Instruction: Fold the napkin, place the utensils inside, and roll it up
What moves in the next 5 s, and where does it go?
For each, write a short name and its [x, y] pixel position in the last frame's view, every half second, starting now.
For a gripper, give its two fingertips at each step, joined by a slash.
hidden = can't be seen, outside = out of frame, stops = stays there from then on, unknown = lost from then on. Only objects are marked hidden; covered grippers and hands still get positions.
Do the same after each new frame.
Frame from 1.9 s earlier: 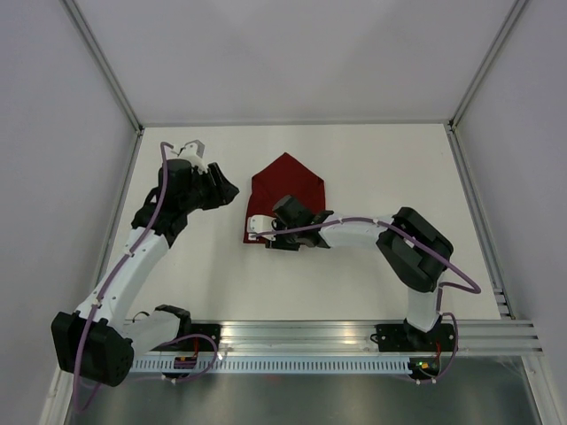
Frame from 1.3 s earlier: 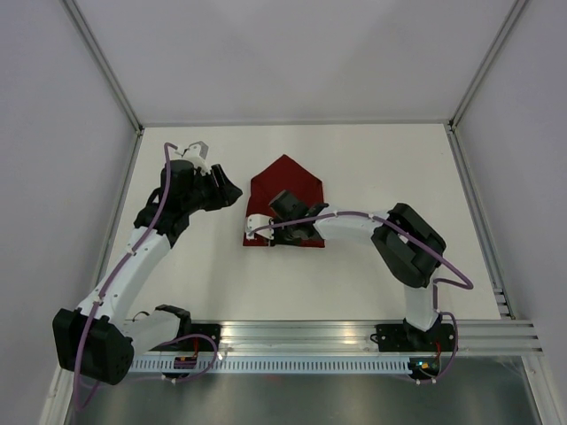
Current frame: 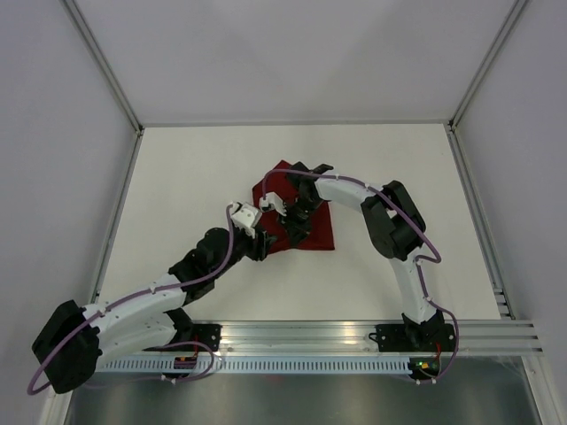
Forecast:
dark red napkin: [291, 213] [305, 219] [312, 223] [317, 225] stops
robot's left gripper: [263, 225]/[276, 234] [282, 234]/[294, 251] [297, 238]/[306, 259] [297, 244]/[304, 266] [309, 258]/[309, 261] stops
robot's right gripper: [292, 246]/[292, 244] [303, 253]/[303, 252] [310, 257]/[310, 256] [313, 260]/[313, 259] [315, 261]/[315, 260] [319, 261]/[321, 255] [332, 229]/[336, 219] [347, 237]/[353, 222] [331, 266]/[331, 248] [321, 267]/[320, 251] [319, 261]/[318, 258]

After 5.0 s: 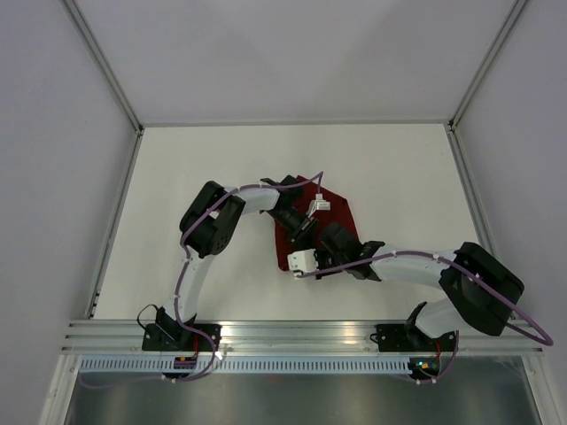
robot's left gripper: [312, 259]/[313, 260] [309, 241]/[310, 242] [276, 200]/[279, 202] [290, 221]/[296, 228] [311, 261]/[315, 271] [314, 258]/[318, 270] [320, 260]/[321, 263] [324, 261]/[324, 262] [324, 261]/[324, 262] [322, 261]/[322, 262] [321, 266]/[321, 266]
robot's right gripper: [318, 262]/[318, 258] [318, 263]/[317, 259] [318, 261]/[318, 258] [320, 261]/[320, 259] [322, 263]/[322, 261] [323, 263]/[323, 262] [323, 263]/[323, 262] [326, 262]/[326, 257] [334, 229]/[338, 218] [345, 246]/[349, 232] [330, 273]/[329, 256]

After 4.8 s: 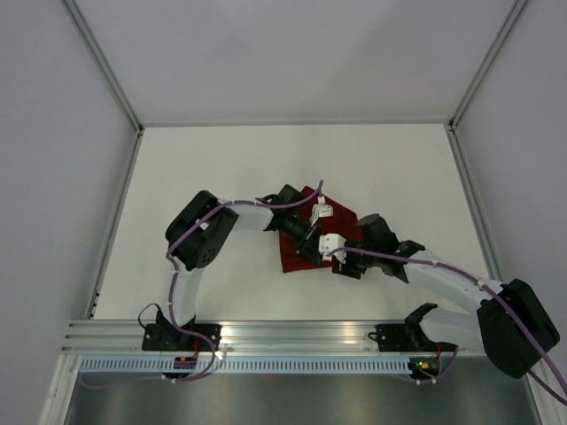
robot's left gripper: [321, 265]/[322, 265] [319, 267]/[319, 267] [317, 266]/[318, 266] [317, 266]/[318, 266] [317, 269]/[317, 270] [317, 269]/[317, 270] [315, 269]/[316, 270] [305, 235]/[308, 237] [273, 220]/[277, 222] [296, 248]/[300, 253] [314, 264]/[320, 277]
robot's right gripper: [336, 270]/[338, 253] [325, 275]/[324, 261] [324, 277]/[322, 259] [324, 277]/[322, 258] [318, 265]/[317, 246] [322, 277]/[320, 259] [320, 271]/[319, 265] [320, 268]/[319, 264] [321, 267]/[321, 265] [323, 270]/[323, 268] [325, 273]/[325, 271]

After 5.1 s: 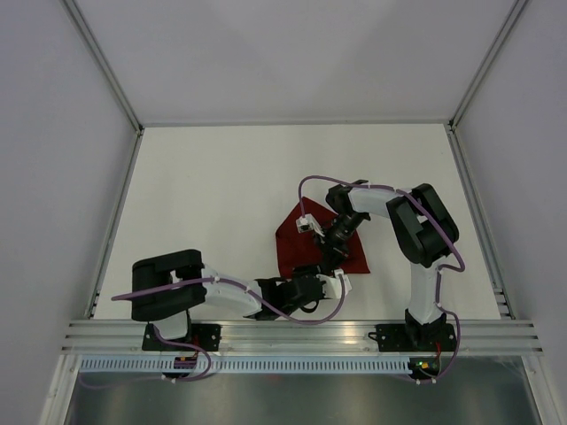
robot's left gripper: [315, 264]/[321, 279] [318, 266]/[320, 271] [322, 270]/[322, 270] [325, 270]/[325, 270] [326, 272]/[326, 272] [326, 273]/[326, 273] [324, 276]/[324, 276] [315, 269]/[317, 271] [292, 215]/[295, 217] [290, 231]/[295, 238] [315, 274]/[318, 282]
robot's right gripper: [325, 273]/[325, 271] [325, 273]/[325, 271] [329, 275]/[327, 268] [334, 253]/[336, 240] [343, 230]/[349, 215] [344, 265]/[344, 246] [335, 282]/[333, 268] [328, 276]/[327, 271] [326, 271]/[325, 268] [325, 274]/[325, 272] [326, 276]/[326, 274]

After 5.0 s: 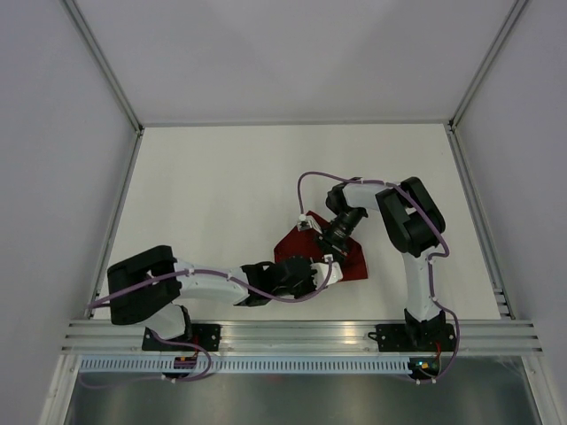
dark red napkin: [320, 252] [326, 253] [326, 253] [326, 254] [330, 254] [335, 253] [335, 253] [335, 254] [334, 254] [327, 253] [324, 252]
robot's left gripper: [315, 274]/[318, 282] [322, 271]/[325, 279] [322, 269]/[326, 281] [320, 264]/[324, 280] [328, 276]/[328, 276] [336, 274]/[336, 274] [336, 273]/[336, 273] [335, 273]/[335, 273] [333, 275]/[333, 276] [323, 268]/[327, 274] [286, 220]/[297, 228]
robot's right gripper: [326, 276]/[326, 274] [330, 275]/[329, 274] [330, 275]/[330, 274] [330, 277]/[330, 276] [334, 277]/[334, 275] [331, 253]/[333, 244] [351, 225]/[356, 215] [340, 271]/[341, 253] [341, 279]/[340, 266] [335, 276]/[334, 270] [329, 275]/[328, 270]

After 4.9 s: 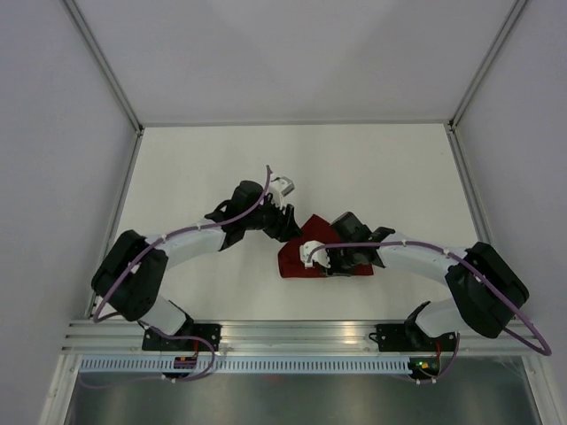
robot's left gripper: [293, 226]/[302, 234] [263, 214]/[279, 224] [291, 241]/[303, 259] [308, 250]/[319, 277] [323, 266]/[325, 272] [325, 268]/[326, 271] [326, 265]/[327, 268] stops
robot's right gripper: [330, 275]/[329, 270] [326, 272]/[326, 268] [325, 272]/[325, 271] [325, 273]/[325, 272] [326, 274]/[326, 272] [328, 273]/[329, 269] [336, 253]/[337, 246] [351, 246]/[354, 232] [338, 266]/[339, 248] [332, 271]/[332, 255] [332, 264]/[332, 259]

